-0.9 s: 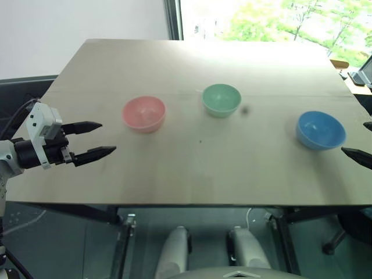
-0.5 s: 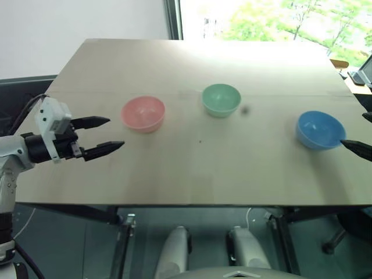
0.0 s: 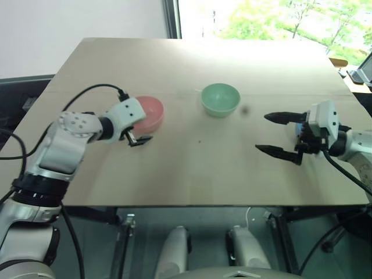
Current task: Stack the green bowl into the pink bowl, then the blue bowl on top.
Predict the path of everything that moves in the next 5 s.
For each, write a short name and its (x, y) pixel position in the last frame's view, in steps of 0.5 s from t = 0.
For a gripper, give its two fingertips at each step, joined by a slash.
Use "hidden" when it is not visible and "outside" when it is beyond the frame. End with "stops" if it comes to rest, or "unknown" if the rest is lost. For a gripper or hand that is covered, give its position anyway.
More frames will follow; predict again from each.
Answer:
pink bowl: (144, 114) (144, 114) (185, 123) (206, 131) (205, 132) stops
green bowl: (221, 100) (221, 100) (221, 100) (221, 100) (220, 100) (218, 100) (220, 95) (220, 89) (197, 109) (203, 126) (205, 127)
left gripper: (141, 118)/(153, 137) (152, 126)/(158, 130) (188, 137)/(191, 142) (205, 144)/(203, 156) (181, 137)/(186, 153) (157, 129)/(170, 149) (141, 125)/(159, 147) (140, 128)/(158, 149) (141, 129)/(156, 153) (154, 125)/(165, 153) (169, 121)/(177, 151)
right gripper: (264, 116)/(255, 145) (259, 117)/(250, 146) (261, 121)/(251, 151) (262, 120)/(251, 148) (249, 113)/(242, 137) (236, 107)/(234, 125) (228, 108)/(228, 115) (226, 108)/(226, 111) (209, 120)/(211, 129) (250, 94)/(243, 115) (303, 117)/(285, 129)

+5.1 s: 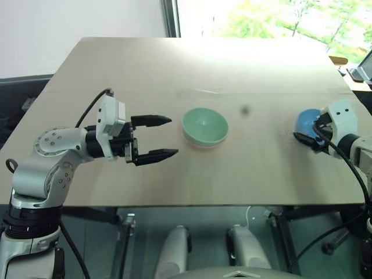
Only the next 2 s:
blue bowl: (320, 130) (321, 128) (256, 98) (204, 121) (208, 126)
left gripper: (172, 120)/(179, 151) (173, 123)/(179, 153) (170, 128)/(177, 157) (149, 134)/(162, 159) (143, 137)/(158, 163)
right gripper: (314, 124)/(293, 134) (303, 131)/(299, 134) (248, 109)/(243, 113) (203, 127)/(202, 136) (239, 113)/(234, 130)

